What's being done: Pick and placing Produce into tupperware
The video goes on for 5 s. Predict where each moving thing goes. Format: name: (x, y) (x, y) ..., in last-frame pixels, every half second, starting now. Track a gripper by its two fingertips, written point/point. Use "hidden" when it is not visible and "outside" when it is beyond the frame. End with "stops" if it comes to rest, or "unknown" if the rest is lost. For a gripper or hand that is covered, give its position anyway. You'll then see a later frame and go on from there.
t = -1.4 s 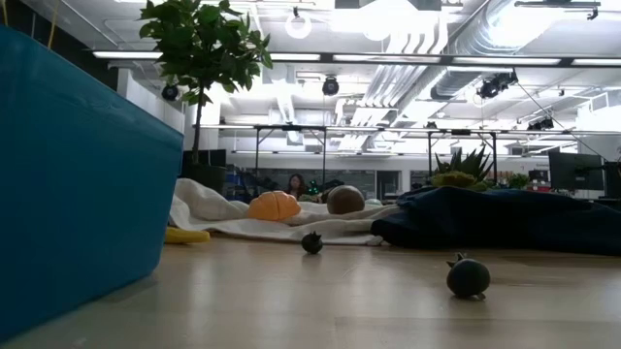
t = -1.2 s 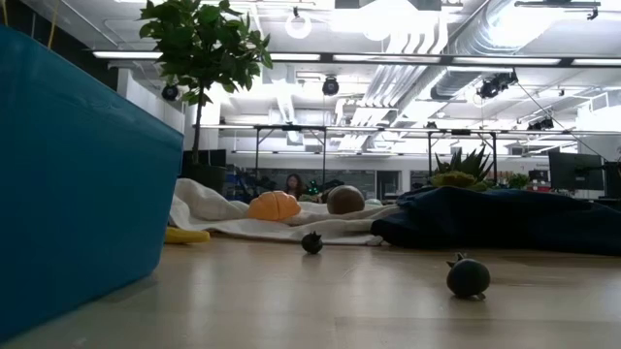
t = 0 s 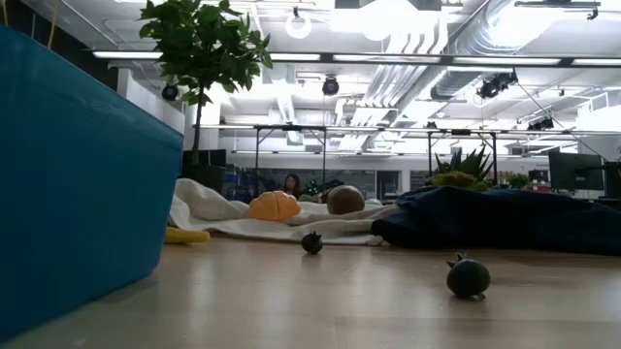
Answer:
robot's right gripper: outside outside outside/(414, 27) outside/(458, 42) outside/(459, 47) outside/(476, 50) outside/(474, 50) outside/(473, 49) (451, 3)/(441, 49) (398, 4)/(407, 38) (363, 34)/(382, 56)

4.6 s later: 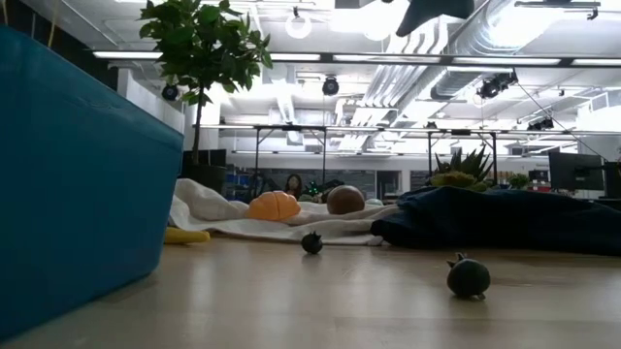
robot's left gripper: outside outside outside (137, 25)/(135, 22) (151, 25)/(149, 21) (151, 25)/(149, 21) (151, 25)/(149, 21) (151, 26)/(150, 22) (151, 26)/(149, 22) (145, 29)/(143, 26) (147, 32)/(146, 28)
robot's right gripper: (386, 5)/(398, 35) (356, 55)/(377, 74) (360, 128)/(384, 137) (367, 156)/(391, 163) (367, 164)/(391, 170) (360, 186)/(384, 192) (362, 190)/(385, 196) (360, 189)/(382, 195) (358, 190)/(383, 196) (360, 208)/(386, 213) (366, 216)/(386, 219)

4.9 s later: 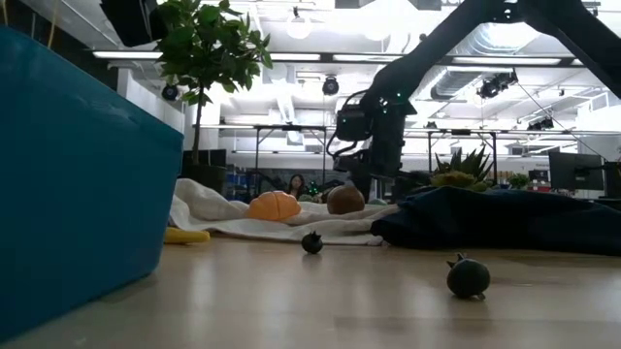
green toy lime: (376, 208) (376, 209) (368, 187) (356, 150) (339, 92) hidden hidden hidden hidden hidden hidden
robot's left gripper: (147, 31)/(145, 28) (148, 32)/(146, 29) (147, 32)/(146, 29) (146, 30)/(144, 27) (146, 30)/(144, 27) (175, 10)/(173, 6) outside outside outside outside outside
robot's right gripper: (364, 215)/(387, 219) (364, 215)/(383, 218) (356, 189)/(374, 194) (344, 149)/(360, 157) (327, 90)/(341, 104) (325, 11)/(335, 35) outside outside outside outside outside

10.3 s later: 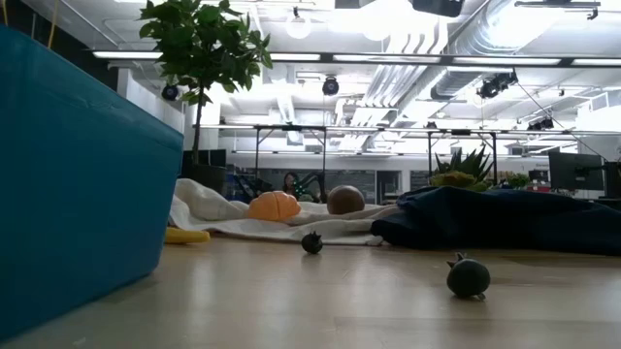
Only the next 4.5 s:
robot's left gripper: outside outside outside outside outside outside outside outside outside (210, 20)/(210, 18)
robot's right gripper: outside outside/(412, 3) outside/(411, 3) outside/(408, 3) outside/(408, 3) outside outside outside outside outside/(358, 8)

